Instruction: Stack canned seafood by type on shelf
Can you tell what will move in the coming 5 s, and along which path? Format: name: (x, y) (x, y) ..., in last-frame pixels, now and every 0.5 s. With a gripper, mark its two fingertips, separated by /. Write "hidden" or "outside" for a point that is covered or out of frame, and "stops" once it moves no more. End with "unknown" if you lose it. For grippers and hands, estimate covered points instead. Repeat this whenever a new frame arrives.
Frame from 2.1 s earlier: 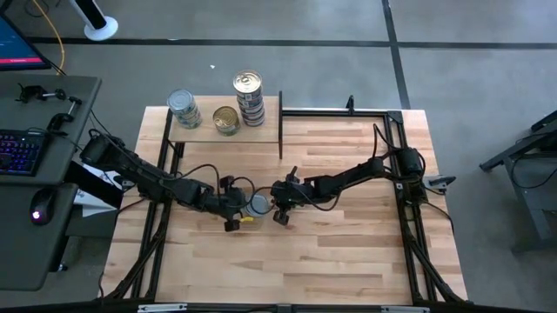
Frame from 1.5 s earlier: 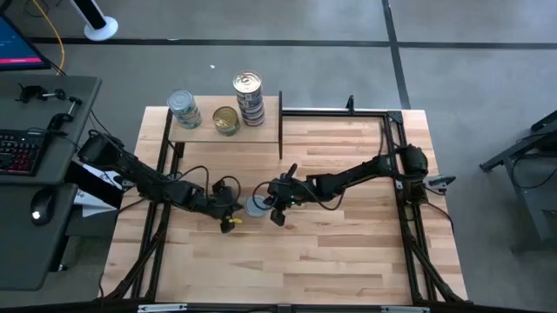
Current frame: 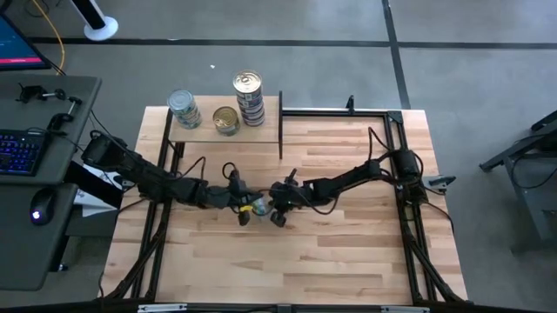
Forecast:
light blue seafood can: (262, 208) (262, 215) (262, 215) (262, 215) hidden hidden hidden hidden (251, 183) (213, 135) (182, 96)
robot's left gripper: (263, 196)/(263, 196) (253, 194)/(253, 194) (254, 194)/(253, 196) (263, 209)/(253, 219) (271, 205)/(258, 214) (266, 206)/(252, 213) (268, 206)/(255, 212) (263, 209)/(258, 213) (243, 185)/(244, 192) (194, 117)/(199, 124) (180, 92)/(183, 99)
robot's right gripper: (269, 205)/(269, 205) (282, 190)/(282, 190) (329, 193)/(329, 193) (333, 197)/(333, 197) (333, 195)/(333, 195) (333, 194)/(333, 194) (333, 193)/(333, 193) (333, 193)/(333, 193) (333, 193)/(333, 193) (333, 189)/(333, 189) (333, 187)/(333, 187)

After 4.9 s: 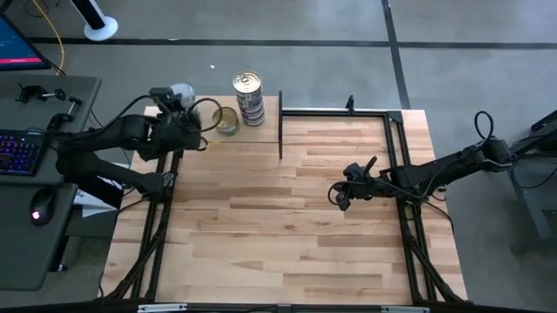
robot's left gripper: (181, 95)/(184, 101) (172, 91)/(175, 97) (178, 98)/(182, 104) (178, 101)/(180, 107) (177, 96)/(181, 104) (180, 94)/(185, 107) (179, 90)/(186, 103) (178, 98)/(185, 112) (175, 92)/(184, 106) (175, 92)/(184, 106) (180, 99)/(192, 110)

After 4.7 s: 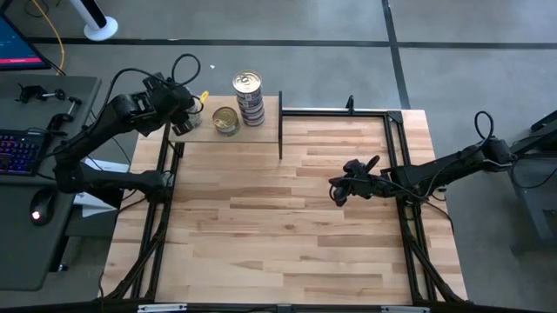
robot's left gripper: (175, 89)/(183, 103) (210, 111)/(217, 119) (251, 172)/(251, 172) (225, 171)/(225, 171) (222, 173)/(222, 173) (222, 173)/(222, 173) (222, 173)/(222, 173) (222, 173)/(222, 173) (221, 173)/(221, 173) (210, 165)/(210, 165) (210, 165)/(210, 165)
robot's right gripper: (329, 181)/(329, 181) (319, 183)/(319, 183) (321, 183)/(321, 183) (321, 173)/(321, 173) (329, 176)/(329, 176) (334, 167)/(334, 167) (342, 187)/(342, 187) (341, 184)/(341, 184) (345, 183)/(345, 183) (350, 178)/(350, 178) (350, 179)/(350, 179)

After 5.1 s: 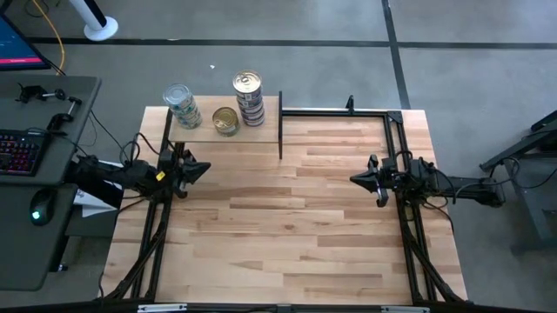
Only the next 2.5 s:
robot's left gripper: (210, 165)/(210, 165) (218, 172)/(218, 172) (218, 187)/(218, 187) stops

